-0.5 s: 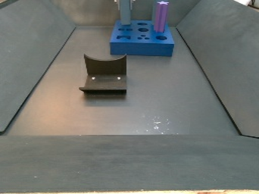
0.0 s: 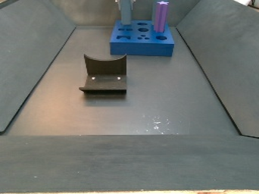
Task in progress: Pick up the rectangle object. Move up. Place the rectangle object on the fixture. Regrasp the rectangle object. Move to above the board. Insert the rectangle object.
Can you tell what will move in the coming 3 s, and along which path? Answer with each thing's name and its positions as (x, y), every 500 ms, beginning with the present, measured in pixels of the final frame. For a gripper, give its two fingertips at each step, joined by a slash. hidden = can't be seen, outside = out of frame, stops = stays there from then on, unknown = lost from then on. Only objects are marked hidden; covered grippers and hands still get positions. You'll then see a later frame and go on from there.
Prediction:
gray-blue rectangular block: (126, 11) (125, 11) (125, 13) (126, 18) (126, 23) stops
gripper: (121, 8)/(130, 8) (120, 8)/(129, 8) (121, 12)/(129, 12) (122, 21)/(130, 21) stops

